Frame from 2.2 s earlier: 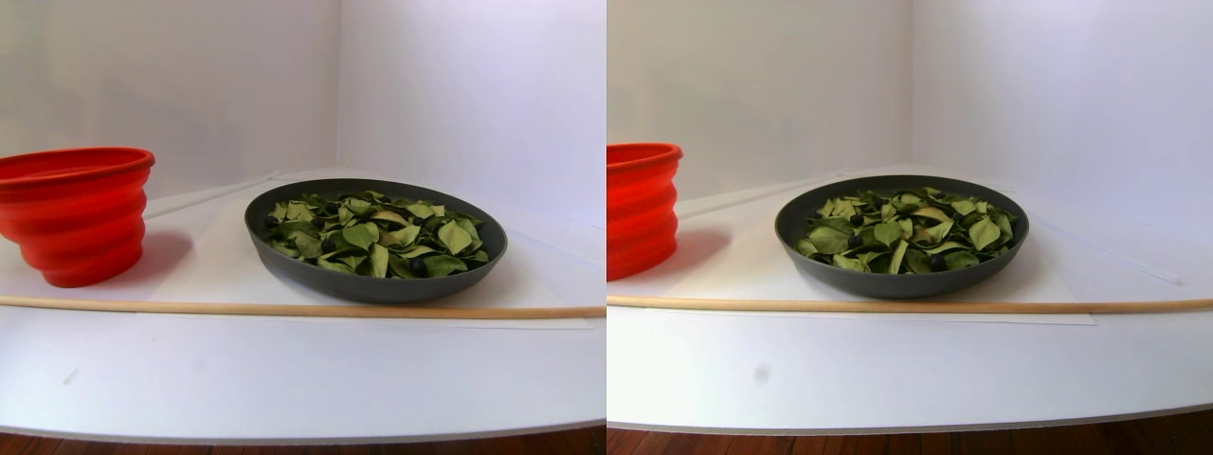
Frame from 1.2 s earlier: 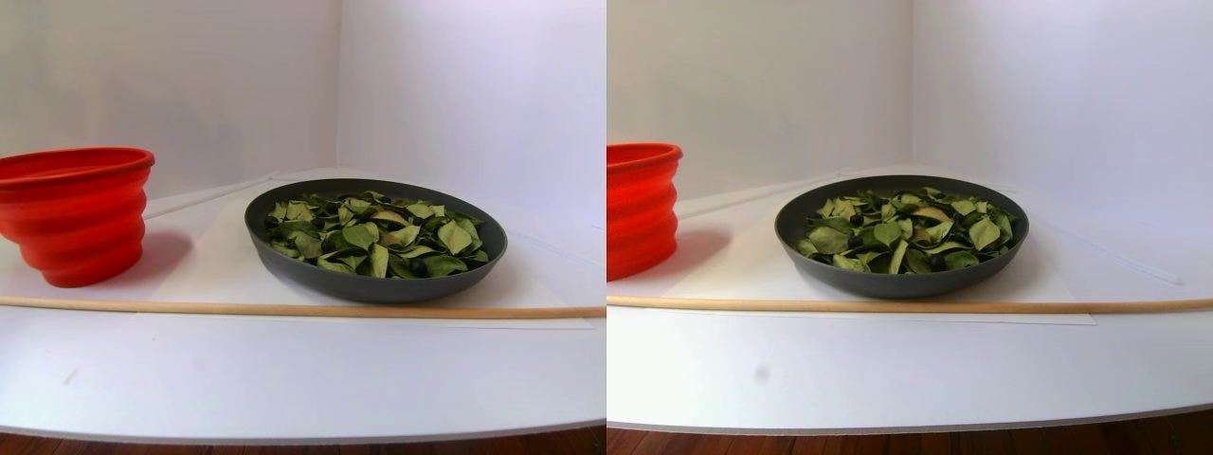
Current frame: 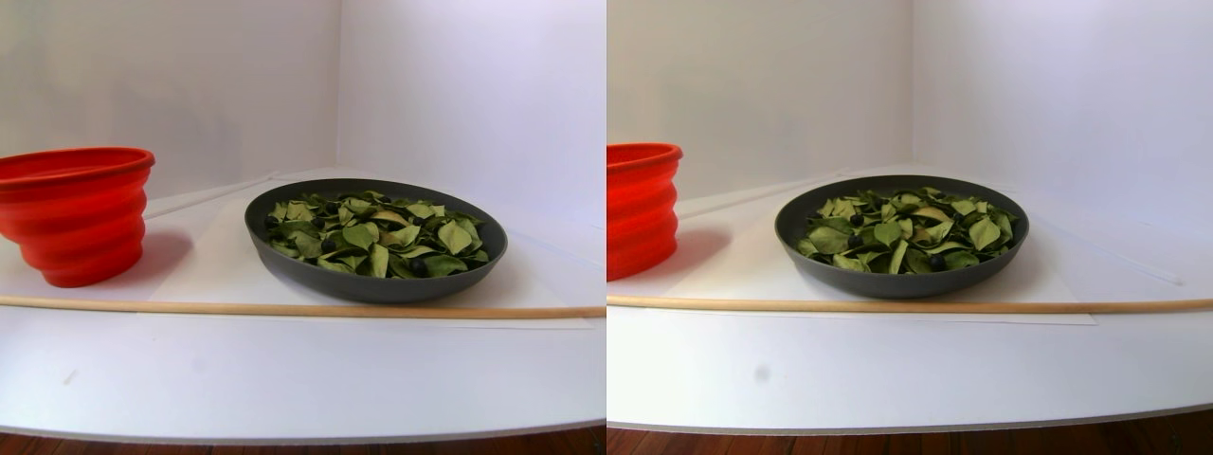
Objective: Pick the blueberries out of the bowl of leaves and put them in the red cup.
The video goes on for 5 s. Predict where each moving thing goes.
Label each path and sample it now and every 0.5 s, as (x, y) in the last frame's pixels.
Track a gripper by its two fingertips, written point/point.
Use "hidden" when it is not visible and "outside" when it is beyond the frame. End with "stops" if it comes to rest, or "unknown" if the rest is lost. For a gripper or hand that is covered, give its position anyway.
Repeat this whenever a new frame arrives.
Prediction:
black gripper with pink fingertips: outside outside outside outside outside (313, 21)/(359, 14) (326, 49)/(373, 44) (307, 75)/(354, 71) (302, 87)/(347, 83) (300, 115)/(342, 111) (306, 142)/(346, 139)

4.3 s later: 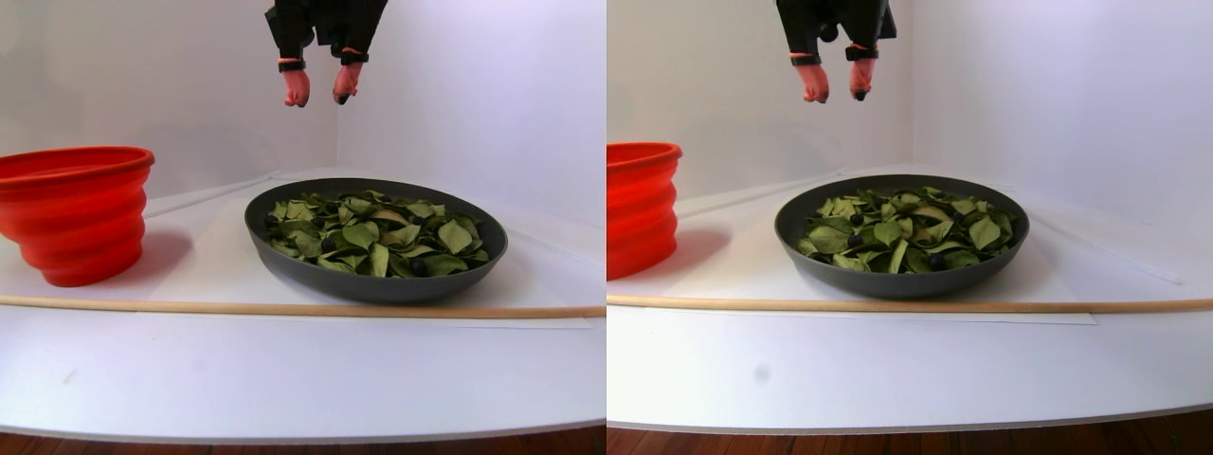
black gripper with pink fingertips: (298, 104)/(341, 100) (303, 131)/(344, 128) (309, 159)/(347, 155) (315, 186)/(351, 182) (308, 197)/(343, 193) (301, 209)/(336, 205) (296, 216)/(332, 212) stops

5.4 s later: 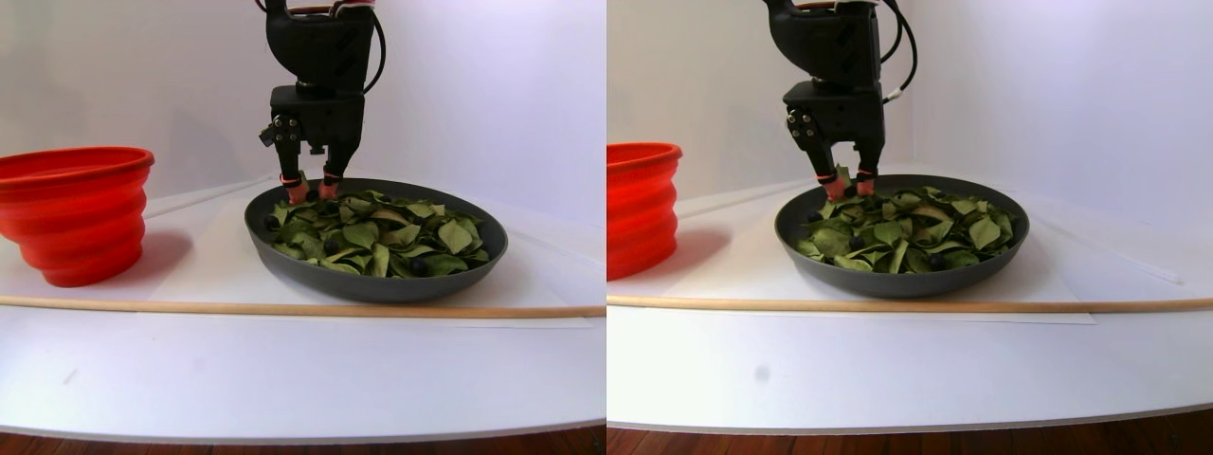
dark blueberry: (313, 195) (302, 172) (286, 146) (260, 131) (225, 116) (184, 109) (143, 103) hidden hidden hidden hidden
small green leaf: (305, 182) (294, 160) (279, 135) (252, 119) (218, 104) (179, 96) (141, 88) hidden hidden hidden hidden
black gripper with pink fingertips: (299, 199)/(326, 197) (288, 177)/(315, 175) (273, 154)/(299, 152) (245, 138)/(273, 136) (210, 121)/(241, 121) (168, 114)/(201, 117) (125, 107)/(162, 112) (92, 109)/(136, 117) (64, 118)/(119, 128) (86, 124)/(140, 133) (131, 121)/(180, 129)

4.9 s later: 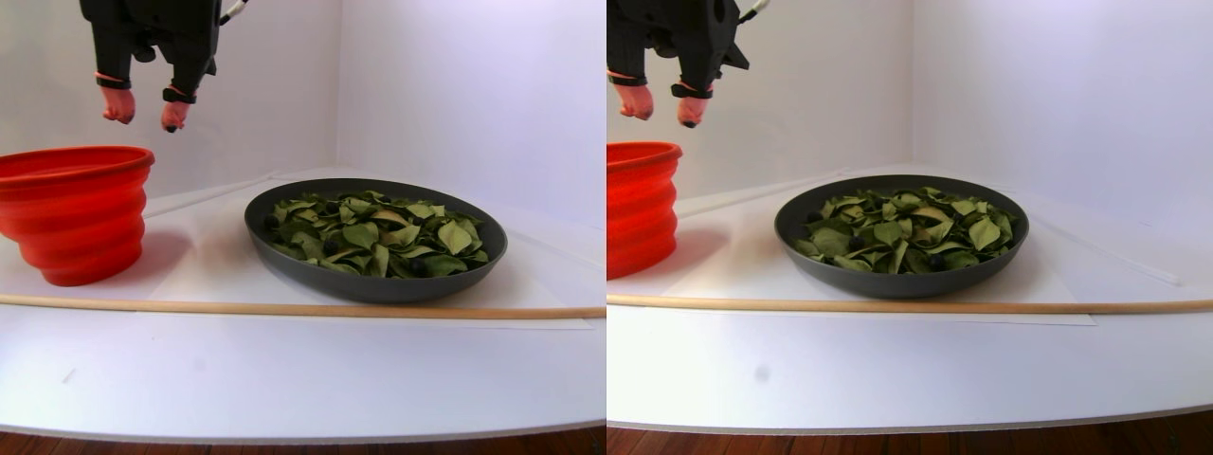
black gripper with pink fingertips: (121, 119)/(171, 129) (171, 127)/(216, 131) (205, 123)/(249, 125) (239, 118)/(282, 119) (262, 124)/(304, 123) (280, 135)/(324, 132) (299, 154)/(341, 150) (305, 173)/(347, 169) (313, 191)/(354, 188) (313, 209)/(356, 205) (310, 224)/(353, 222)

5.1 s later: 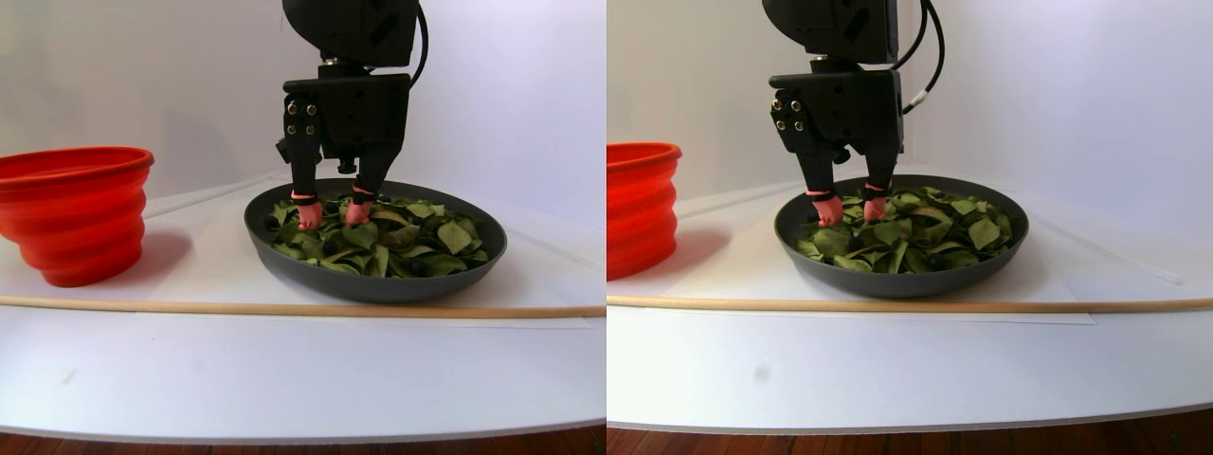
dark blueberry: hidden hidden hidden hidden hidden hidden (339, 250) (339, 250) (339, 252) (335, 236) (321, 210)
black gripper with pink fingertips: (309, 227)/(352, 226) (309, 231)/(351, 229) (310, 234)/(351, 233) (310, 237)/(352, 237) (311, 244)/(352, 244) (315, 249)/(356, 249) (321, 252)/(355, 252) (323, 252)/(354, 252) (324, 254)/(354, 254) (319, 238)/(350, 237) (306, 214)/(337, 210)

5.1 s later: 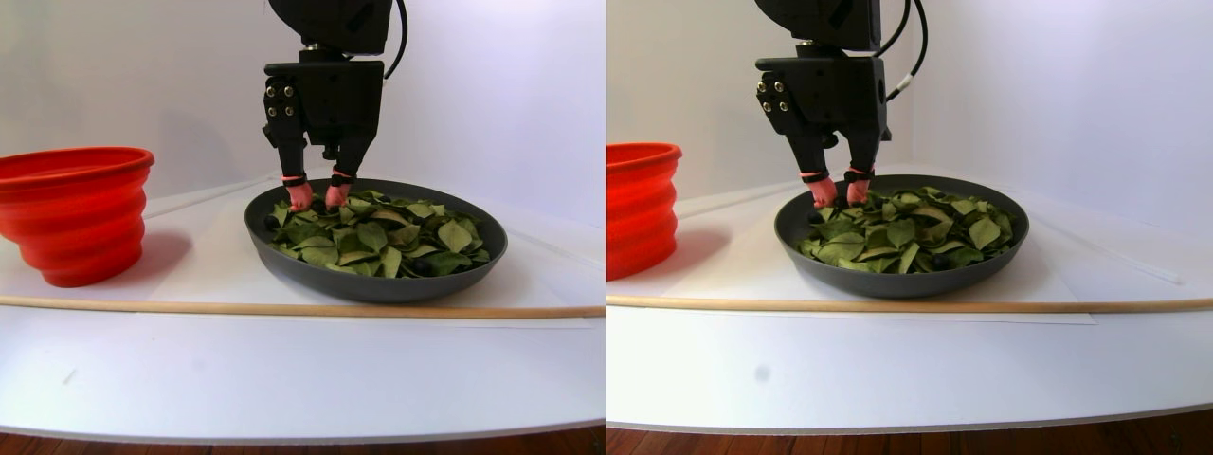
dark blueberry: (318, 205) (294, 182) (256, 157) (216, 140) (180, 131) (135, 121) (108, 136) hidden hidden hidden hidden
black gripper with pink fingertips: (303, 209)/(334, 205) (279, 184)/(309, 182) (241, 159)/(271, 159) (201, 142)/(231, 144) (165, 131)/(197, 136) (118, 119)/(150, 129) (92, 132)/(124, 143) (84, 135)/(121, 146) (114, 136)/(152, 146) (154, 135)/(190, 143) (194, 134)/(229, 140)

